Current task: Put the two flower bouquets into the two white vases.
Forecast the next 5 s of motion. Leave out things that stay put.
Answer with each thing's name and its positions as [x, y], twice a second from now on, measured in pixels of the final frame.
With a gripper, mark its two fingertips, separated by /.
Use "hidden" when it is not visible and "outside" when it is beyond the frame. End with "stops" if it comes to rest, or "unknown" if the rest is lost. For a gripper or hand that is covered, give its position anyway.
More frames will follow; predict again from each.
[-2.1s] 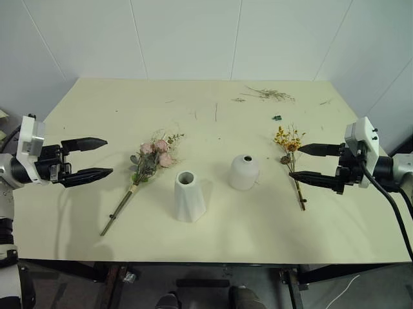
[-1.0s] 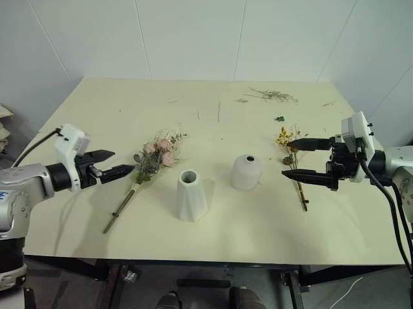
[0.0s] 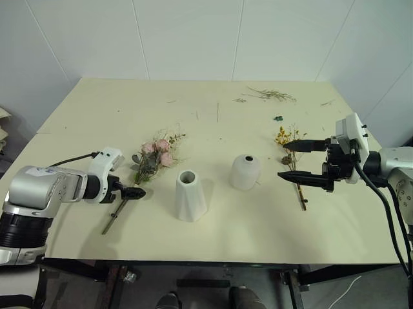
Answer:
pink rose bouquet: [147, 169] [148, 167] [157, 97] [156, 43] [146, 29] [140, 31] [151, 40] [163, 49] [174, 62] [188, 76] [195, 88]
left gripper: [137, 192]/[146, 193] [138, 190]/[144, 188] [151, 135]/[154, 135] [163, 90]/[167, 91] [170, 71]/[174, 73] [167, 78]/[171, 80] [175, 98]/[178, 100] [184, 114]/[187, 116] [190, 126]/[193, 129] [195, 138]/[198, 141] [196, 144]/[199, 152]
right gripper: [282, 146]/[277, 174] [284, 145]/[278, 173] [292, 145]/[284, 172] [297, 143]/[290, 174] [297, 139]/[294, 176] [289, 163]/[294, 202] [289, 159]/[294, 198] [291, 148]/[293, 187] [291, 147]/[292, 184] stops

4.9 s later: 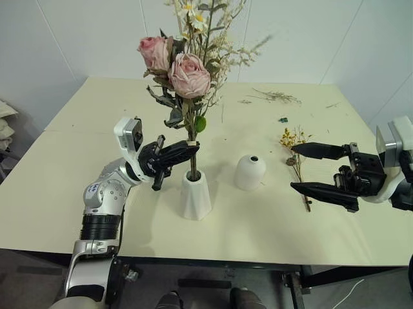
pink rose bouquet: [192, 84] [206, 105] [213, 122] [211, 125] [210, 127] [208, 126] [207, 126] [205, 125] stops
yellow dried flower bouquet: [292, 161] [292, 161] [292, 161] [292, 161] [292, 161] [288, 162] [282, 124] [275, 87] [265, 68] [254, 70] [247, 72]
left gripper: [196, 144]/[199, 147] [196, 147]/[199, 174] [170, 153]/[167, 183] [153, 146]/[146, 177] [139, 140]/[129, 172] [138, 129]/[136, 153] [149, 134]/[149, 157] [161, 139]/[161, 161] [166, 140]/[167, 163] stops
right gripper: [290, 148]/[290, 184] [290, 149]/[289, 184] [292, 156]/[288, 188] [293, 169]/[287, 183] [293, 182]/[286, 180] [299, 178]/[296, 176] [286, 152]/[283, 151] [274, 126]/[270, 126] [262, 111]/[259, 112] [252, 113]/[249, 115] [247, 115]/[244, 117]

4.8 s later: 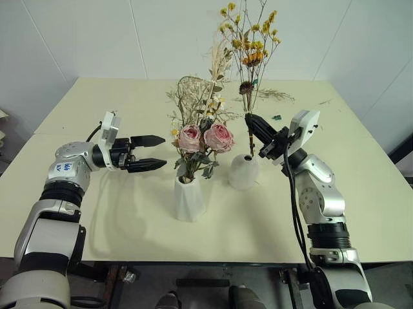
yellow dried flower bouquet: [250, 71] [244, 73] [244, 73] [245, 73] [246, 73] [252, 74] [257, 76] [246, 76] [246, 85] [247, 96] [251, 110]
left gripper: [166, 140]/[167, 162] [164, 139]/[165, 161] [163, 139]/[164, 161] [163, 139]/[164, 161] [163, 140]/[164, 162] [163, 140]/[164, 162] [162, 140]/[164, 161] [160, 135]/[161, 156] stops
right gripper: [248, 114]/[245, 116] [245, 116]/[241, 117] [244, 116]/[240, 118] [245, 115]/[241, 118] [246, 115]/[241, 118] [248, 117]/[244, 119] [250, 118]/[246, 120] [244, 118]/[240, 120] [244, 125]/[240, 127] [245, 134]/[241, 136] [252, 139]/[241, 147]

